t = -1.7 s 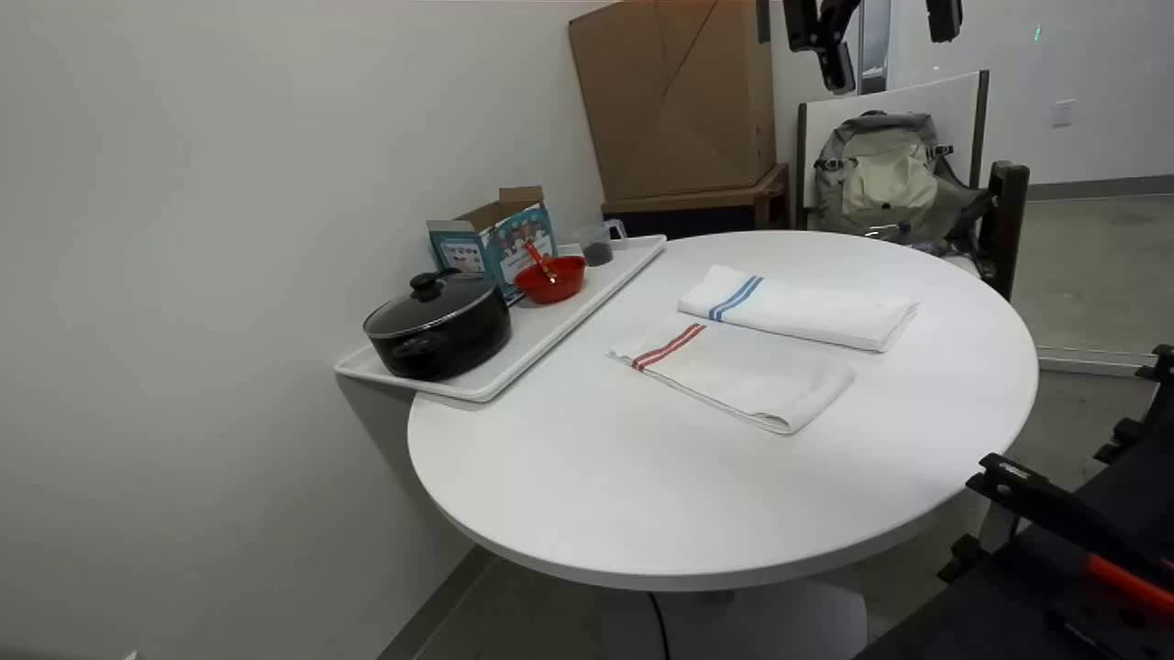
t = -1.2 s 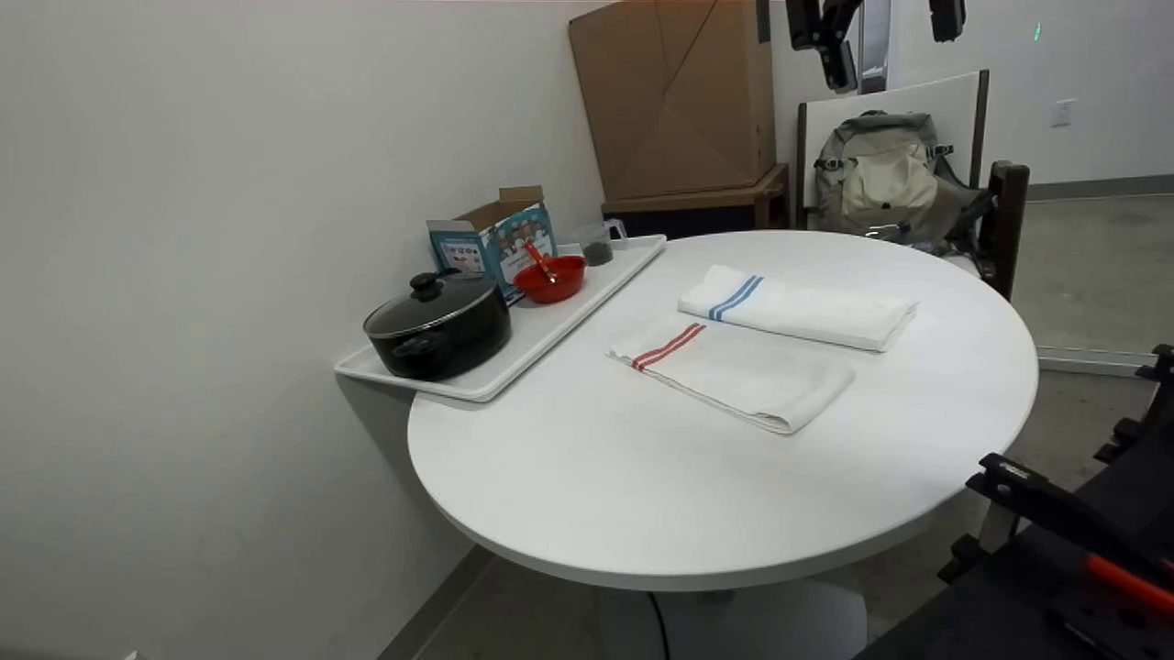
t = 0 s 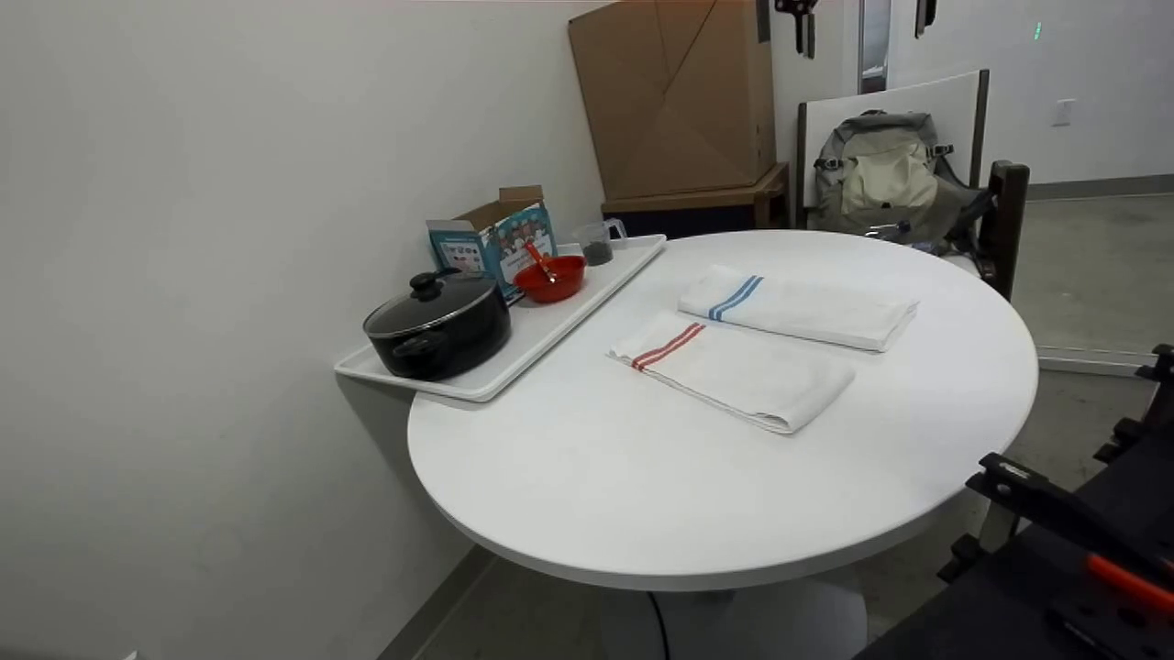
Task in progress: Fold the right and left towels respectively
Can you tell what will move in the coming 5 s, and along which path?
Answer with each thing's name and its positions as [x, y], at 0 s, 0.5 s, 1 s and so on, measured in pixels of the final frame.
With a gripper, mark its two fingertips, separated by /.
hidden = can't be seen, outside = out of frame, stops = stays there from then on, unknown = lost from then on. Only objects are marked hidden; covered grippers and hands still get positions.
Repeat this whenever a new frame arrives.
white towel with blue stripes: [798, 308] [798, 308] [798, 308] [798, 308] [798, 308] [798, 308] [798, 308] [800, 309] [807, 310] [822, 310] [836, 310]
gripper: [917, 37]/[815, 59] [895, 115]/[821, 111] [897, 191]/[849, 166] [944, 239]/[912, 204] [949, 284]/[911, 253] [929, 307]/[885, 279] [919, 321]/[871, 296] [917, 333]/[877, 315] [909, 335]/[894, 328] [928, 344]/[923, 342] [966, 325]/[961, 323]

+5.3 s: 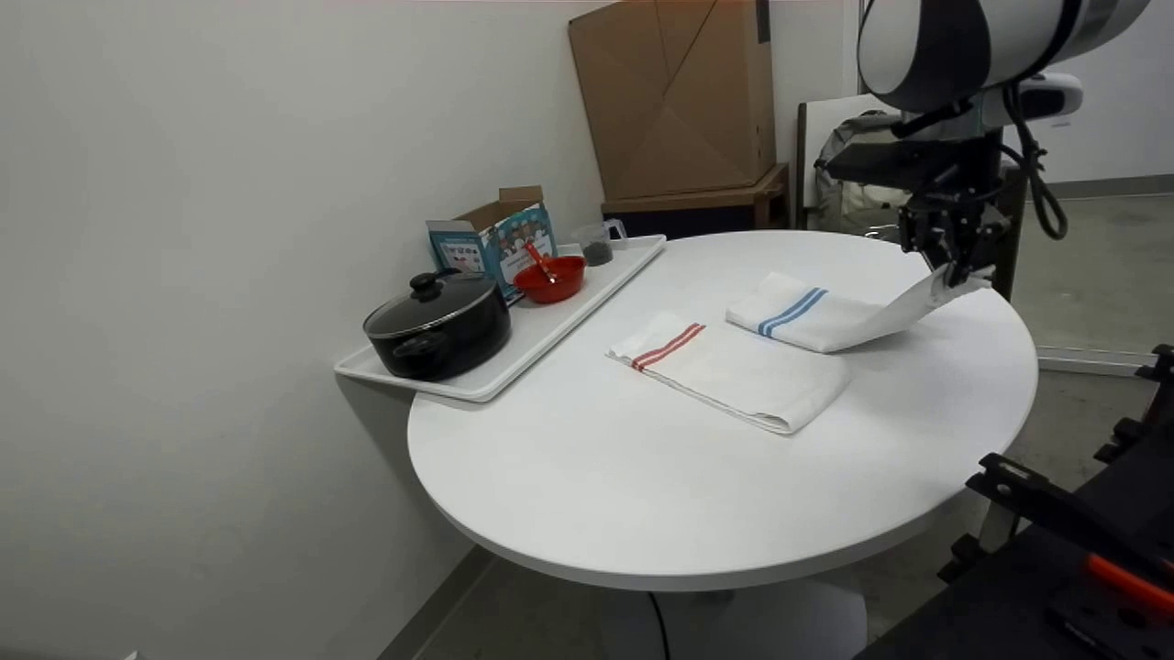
white towel with blue stripes: [844, 310] [815, 288] [795, 294] [797, 301] [786, 302] [775, 304] stops
gripper: [951, 289]/[945, 287] [844, 221]/[839, 220] [797, 239]/[794, 238] [809, 260]/[806, 259] [783, 263]/[780, 262] [757, 265]/[744, 261] [753, 256]/[723, 247] [775, 281]/[739, 270] [817, 312]/[765, 304] [866, 330]/[796, 319] [847, 335]/[779, 316]

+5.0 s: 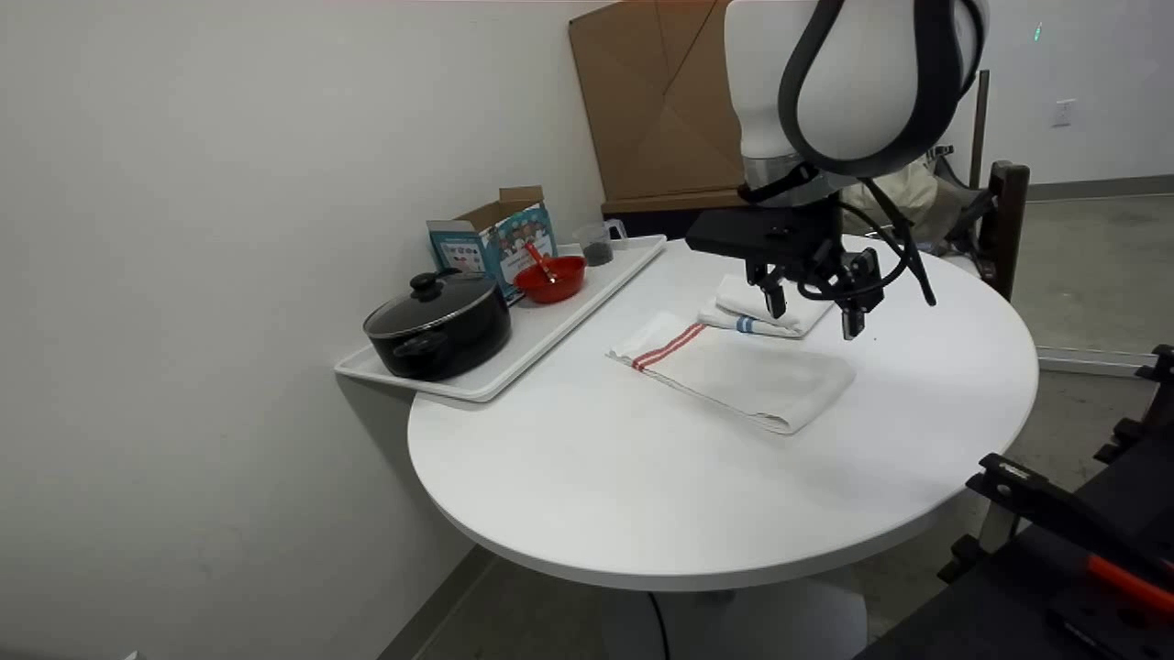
white towel with red stripes: [736, 372] [736, 372] [736, 372] [740, 377] [765, 391] [771, 394] [754, 361] [741, 357] [735, 363] [731, 371] [730, 374]
gripper: [847, 335]/[779, 316] [862, 372]/[793, 351] [860, 404]/[806, 384] [830, 409]/[814, 403] [856, 416]/[847, 414] [864, 382]/[854, 380] [787, 303]/[779, 301] [746, 294]/[740, 293] [726, 313]/[720, 312] [714, 332]/[690, 327] [714, 305]/[670, 293]

